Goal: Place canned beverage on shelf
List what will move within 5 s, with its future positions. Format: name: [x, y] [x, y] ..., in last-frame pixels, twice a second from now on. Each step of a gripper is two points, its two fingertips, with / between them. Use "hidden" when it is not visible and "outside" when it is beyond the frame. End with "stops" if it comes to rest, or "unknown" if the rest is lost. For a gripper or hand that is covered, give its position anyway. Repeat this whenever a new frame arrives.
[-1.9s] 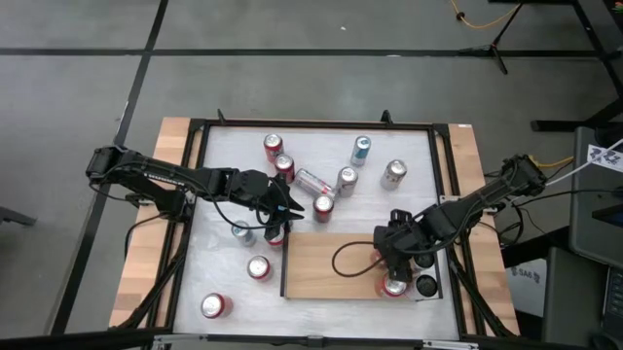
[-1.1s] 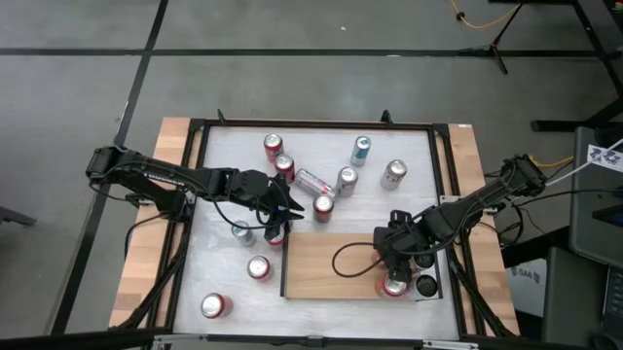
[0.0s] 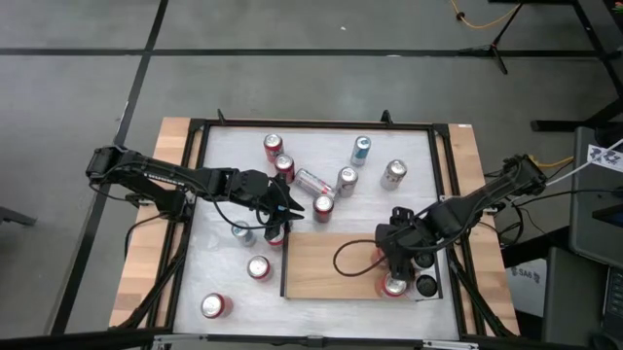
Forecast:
robot's left gripper: [305, 211]/[304, 217] [305, 211]/[304, 217] [305, 211]/[304, 217] [305, 211]/[304, 217] [305, 210]/[305, 216] [311, 188]/[311, 194] [304, 173]/[304, 180] [304, 172]/[304, 179] [303, 165]/[304, 181] [299, 148]/[305, 177] [295, 135]/[305, 159]
robot's right gripper: [386, 262]/[387, 236] [374, 233]/[375, 207] [375, 238]/[373, 214] [380, 247]/[377, 224] [379, 248]/[375, 224] [368, 240]/[364, 215] [367, 240]/[363, 215] [367, 240]/[363, 215] [367, 240]/[363, 215] [367, 240]/[363, 215] [372, 229]/[368, 203]

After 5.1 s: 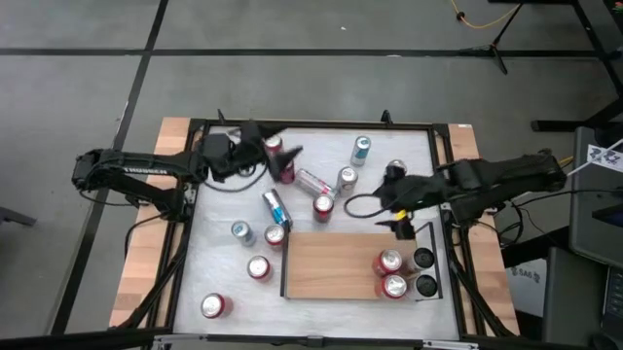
red soda can: [274, 149] [274, 149] [274, 149] [274, 149] [274, 149] [274, 149] [292, 146] [315, 142] [327, 193] [333, 233] [338, 243]
robot's left gripper: [289, 124]/[302, 144] [259, 108]/[279, 117] [258, 121]/[278, 130] [265, 132]/[284, 142] [266, 138]/[285, 148] [268, 140]/[282, 147] [279, 117]/[293, 125] [311, 115]/[322, 129] [327, 181]/[332, 200] [335, 223]/[338, 243] [341, 231]/[345, 250]
robot's right gripper: [375, 222]/[373, 195] [371, 211]/[371, 185] stops

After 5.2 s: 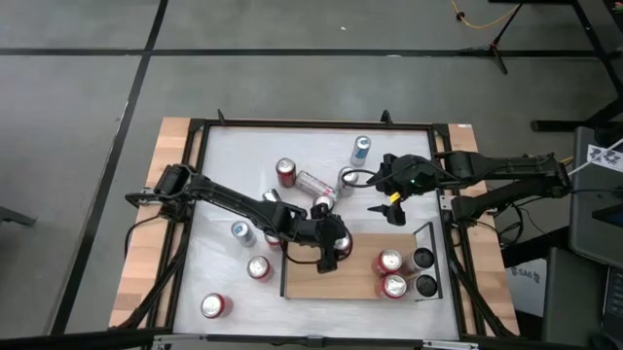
red soda can: [340, 245] [340, 245] [340, 245] [341, 246] [341, 246] [341, 246] [342, 246] [347, 246] [354, 246] [357, 245] [359, 245]
robot's left gripper: [342, 231]/[345, 252] [341, 230]/[345, 252] [342, 230]/[346, 252] [344, 235]/[347, 257] [349, 233]/[352, 255] [353, 225]/[354, 248] [323, 224]/[325, 246] [329, 245]/[330, 256] [340, 246]/[341, 253] [346, 237]/[347, 243] [341, 247]/[342, 254]

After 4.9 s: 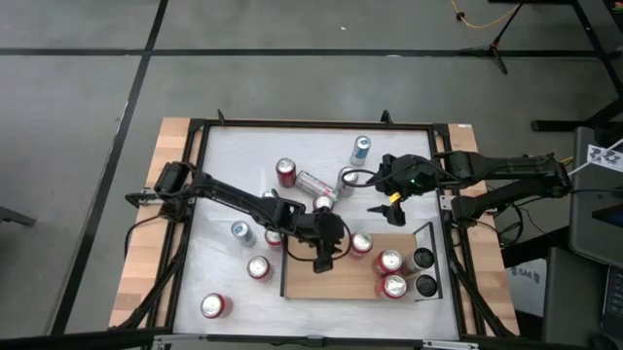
red soda can: [359, 245] [360, 245] [361, 246] [361, 246] [362, 245] [364, 243] [362, 243] [365, 243] [373, 241] [376, 241] [378, 241]
robot's left gripper: [341, 245]/[342, 252] [345, 244]/[346, 250] [347, 242]/[347, 248] [351, 244]/[351, 250] [353, 246]/[353, 253] [346, 243]/[346, 250] [329, 237]/[330, 244] stops
robot's right gripper: [367, 209]/[367, 184] [374, 230]/[368, 206] [369, 240]/[364, 215] [367, 242]/[362, 217] [370, 236]/[366, 211] [362, 231]/[358, 204] [346, 237]/[343, 211] [353, 241]/[350, 216] [365, 242]/[361, 217] [367, 238]/[364, 213] [370, 238]/[368, 213]

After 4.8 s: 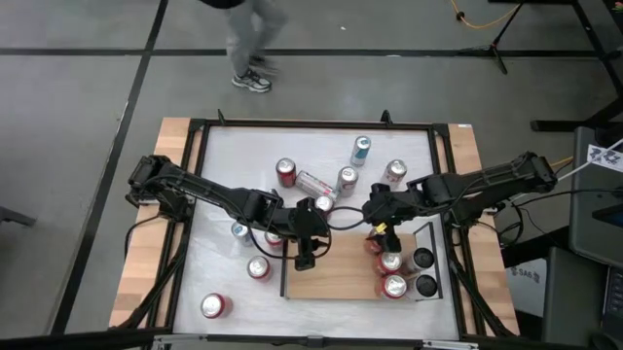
robot's left gripper: [329, 237]/[329, 245] [328, 237]/[329, 245] [328, 237]/[329, 244] [328, 232]/[328, 239] [311, 203]/[312, 210] [301, 189]/[302, 196] [300, 190]/[301, 197] [300, 190]/[301, 197] [297, 190]/[298, 197] [281, 183]/[282, 190] [272, 179]/[273, 186]
robot's right gripper: [366, 238]/[364, 213] [376, 237]/[373, 212] [382, 235]/[380, 210] [361, 224]/[361, 198] [345, 204]/[350, 181] [346, 186]/[348, 163] [347, 186]/[347, 164] [347, 188]/[346, 167] [348, 188]/[347, 169] [346, 186]/[348, 170] [348, 181]/[351, 165]

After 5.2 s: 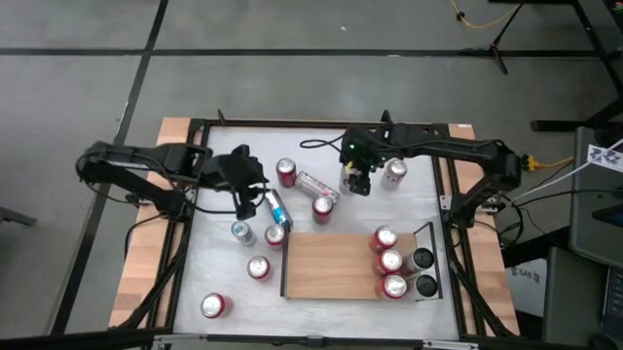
silver soda can: [349, 177] [344, 207] [345, 227] [349, 233] [353, 233] [357, 234] stops
robot's left gripper: [270, 183]/[271, 190] [269, 191]/[269, 198] [270, 200]/[270, 207] [270, 206]/[270, 213] [270, 207]/[269, 214] [270, 207]/[269, 214] [270, 207]/[269, 214] [270, 207]/[269, 214] [270, 207]/[269, 214] [269, 207]/[269, 214] [274, 205]/[274, 212]
robot's right gripper: [349, 182]/[352, 165] [343, 209]/[348, 191] [347, 227]/[357, 209] [344, 235]/[355, 218] [351, 239]/[361, 223] [354, 239]/[363, 222] [358, 239]/[368, 223] [358, 240]/[368, 223] [356, 243]/[369, 221] [358, 237]/[371, 214] [375, 200]/[386, 176]

